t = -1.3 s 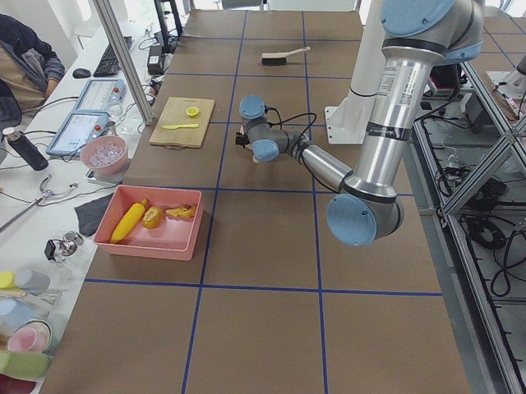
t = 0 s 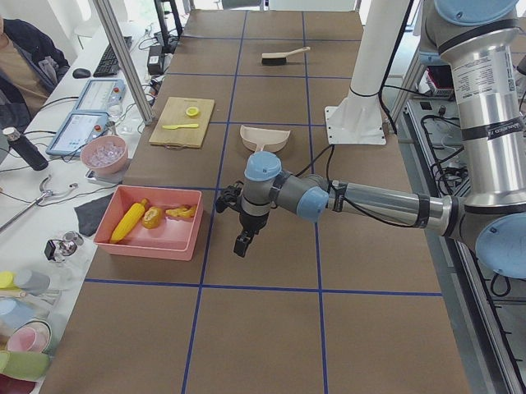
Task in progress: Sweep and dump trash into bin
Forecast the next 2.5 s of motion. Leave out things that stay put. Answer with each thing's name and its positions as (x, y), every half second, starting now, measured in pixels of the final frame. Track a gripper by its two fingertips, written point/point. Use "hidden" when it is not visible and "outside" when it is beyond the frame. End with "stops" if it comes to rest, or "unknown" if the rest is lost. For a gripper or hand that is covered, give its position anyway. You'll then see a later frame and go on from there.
robot's left gripper: (241, 254)/(254, 234) (245, 264)/(251, 238) (244, 262)/(244, 236) (249, 268)/(247, 242) stops

